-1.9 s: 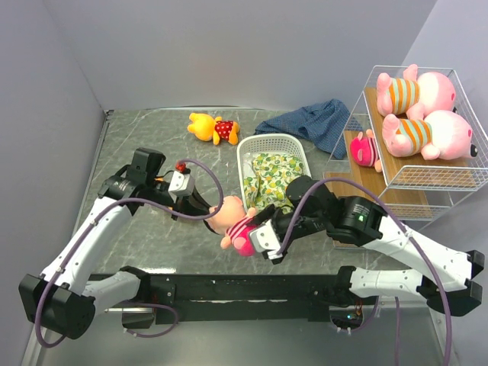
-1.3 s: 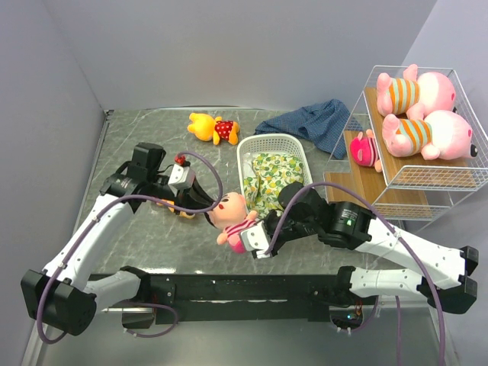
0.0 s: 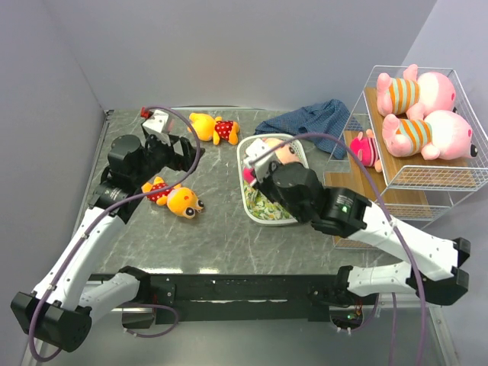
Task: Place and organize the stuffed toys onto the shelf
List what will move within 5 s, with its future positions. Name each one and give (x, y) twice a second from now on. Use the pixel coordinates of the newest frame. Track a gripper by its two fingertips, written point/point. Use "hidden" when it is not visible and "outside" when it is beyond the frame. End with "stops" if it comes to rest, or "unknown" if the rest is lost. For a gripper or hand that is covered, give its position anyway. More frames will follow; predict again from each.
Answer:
pink striped plush doll: (272, 159) (305, 166) (329, 166) (344, 166) (354, 166) (363, 166) (361, 165) (357, 159) (349, 156) (344, 166) (354, 171)
pink striped plush doll: (377, 151) (377, 151) (377, 151) (377, 151) (378, 150) (380, 148) (380, 146) (381, 142) stops
robot's left gripper: (179, 137)/(204, 148) (160, 141)/(188, 147) (160, 143)/(188, 148) (161, 143)/(189, 148) (161, 142)/(189, 148) (166, 144)/(193, 151) (167, 144)/(194, 151) (165, 143)/(192, 150) stops
robot's right gripper: (261, 172)/(261, 172) (292, 173)/(292, 173) (311, 169)/(311, 169) (327, 167)/(327, 167) (329, 168)/(329, 168) (346, 166)/(346, 166) (343, 170)/(343, 170) (337, 161)/(337, 161) (328, 153)/(328, 153) (325, 171)/(325, 171) (340, 167)/(340, 167)

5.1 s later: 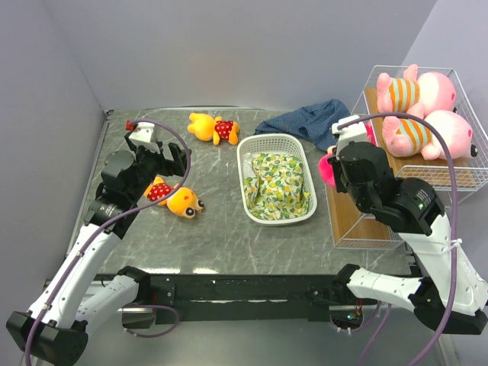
pink striped plush doll: (355, 170) (358, 167) (364, 168) (376, 174) (380, 175) (383, 176) (393, 178) (397, 180) stops
yellow plush in red dotted shirt: (175, 198) (175, 198) (175, 198) (175, 198) (175, 198) (175, 198) (175, 198) (175, 198) (175, 198) (175, 198) (186, 205)
robot's left gripper: (163, 142)/(190, 149) (162, 142)/(190, 149) (161, 142)/(189, 149) (161, 142)/(189, 149) (161, 142)/(189, 149) (149, 141)/(178, 144) (140, 143)/(169, 140) (134, 162)/(157, 147) (136, 188)/(154, 170) (132, 177)/(152, 166) (152, 201)/(161, 194)
robot's right gripper: (341, 166)/(341, 166) (338, 161)/(338, 161) (347, 172)/(347, 172) (349, 173)/(363, 170) (344, 167)/(358, 163) (348, 171)/(350, 170) (364, 173)/(366, 172) (341, 164)/(350, 162) (278, 162)/(293, 156) (273, 167)/(288, 161) (281, 165)/(295, 159)

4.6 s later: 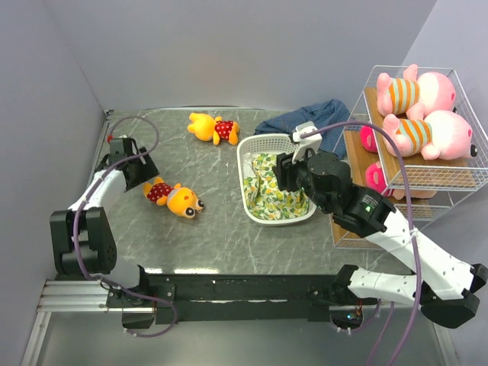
yellow plush in red dotted shirt: (175, 198) (188, 207) (195, 213) (194, 214) (194, 214) (196, 214) (203, 214) (209, 214) stops
robot's left gripper: (136, 184)/(155, 174) (156, 206)/(165, 198) (153, 218)/(167, 198) (113, 178)/(129, 156) (121, 194)/(139, 174) (124, 185)/(142, 167) (125, 184)/(144, 167) (126, 187)/(145, 170) (97, 185)/(116, 163) (95, 186)/(113, 163) (100, 186)/(119, 164)
robot's right gripper: (273, 167)/(287, 161) (280, 166)/(295, 160) (268, 170)/(280, 166) (221, 185)/(234, 182) (193, 205)/(211, 200) (205, 215)/(207, 213) (219, 213)/(220, 206) (201, 207)/(209, 188) (184, 227)/(192, 210) (193, 237)/(200, 220) (197, 231)/(199, 227)

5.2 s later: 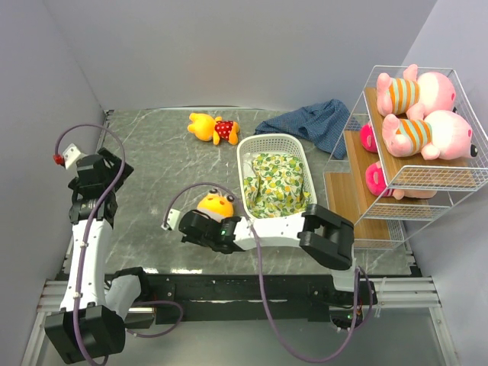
yellow plush in red dotted shirt: (211, 216) (215, 204) (239, 195) (279, 180) (309, 181) (324, 172) (328, 172) (331, 174) (336, 172) (341, 177) (343, 178)
robot's left gripper: (104, 185)/(123, 164) (122, 177)/(142, 161) (148, 180)/(166, 172) (167, 182)/(185, 179) stops
robot's right gripper: (199, 230)/(199, 230) (199, 213)/(199, 213) (224, 204)/(224, 204) (266, 176)/(266, 176) (296, 181)/(296, 181) (301, 170)/(302, 170) (312, 169)/(314, 168) (321, 170)/(324, 169) (322, 168)/(327, 165) (321, 176)/(327, 173) (319, 177)/(326, 173)

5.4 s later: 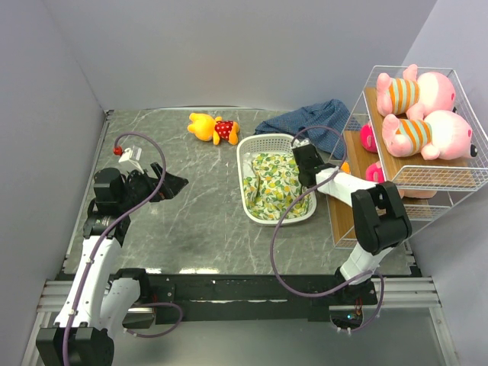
yellow plush in red dotted shirt: (213, 129) (213, 129) (213, 129) (213, 129) (213, 129) (213, 129) (213, 129) (211, 128) (197, 140) (198, 153) (206, 160)
robot's left gripper: (169, 182)/(186, 180) (169, 182)/(186, 180) (169, 182)/(186, 180) (167, 182)/(185, 179) (163, 179)/(181, 171) (167, 149)/(184, 136) (179, 126)/(196, 117) (196, 123)/(207, 120) (183, 135)/(183, 135) (179, 148)/(179, 148) (185, 147)/(185, 147)
robot's right gripper: (325, 180)/(330, 177) (331, 180)/(336, 177) (334, 180)/(339, 177) (332, 179)/(339, 176) (317, 166)/(326, 161) (271, 167)/(287, 159) (266, 176)/(287, 163) (268, 176)/(288, 161) (263, 177)/(282, 164) (254, 185)/(270, 175) (235, 179)/(244, 172)

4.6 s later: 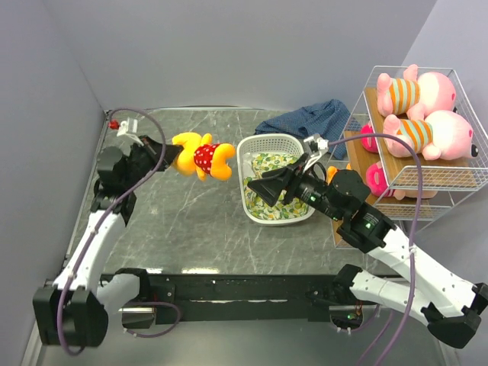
yellow plush in red dotted shirt: (201, 156) (207, 163) (208, 170) (215, 170) (221, 170) (216, 173) (213, 174) (228, 173) (273, 173) (321, 176) (332, 185)
robot's left gripper: (181, 146)/(181, 146) (186, 151)/(186, 151) (188, 155)/(188, 155) (184, 156)/(193, 157) (180, 162)/(194, 161) (197, 177)/(204, 179) (201, 179)/(201, 179) (198, 178)/(204, 179) (177, 165)/(196, 167) (171, 170)/(192, 171) (171, 171)/(192, 172)
robot's right gripper: (248, 181)/(261, 173) (231, 180)/(238, 171) (214, 180)/(216, 178) (218, 177)/(218, 177) (222, 177)/(222, 177) (215, 180)/(216, 179) (209, 181)/(217, 178) (218, 178)/(218, 178) (274, 179)/(274, 179) (313, 189)/(313, 189) (327, 197)/(327, 197)

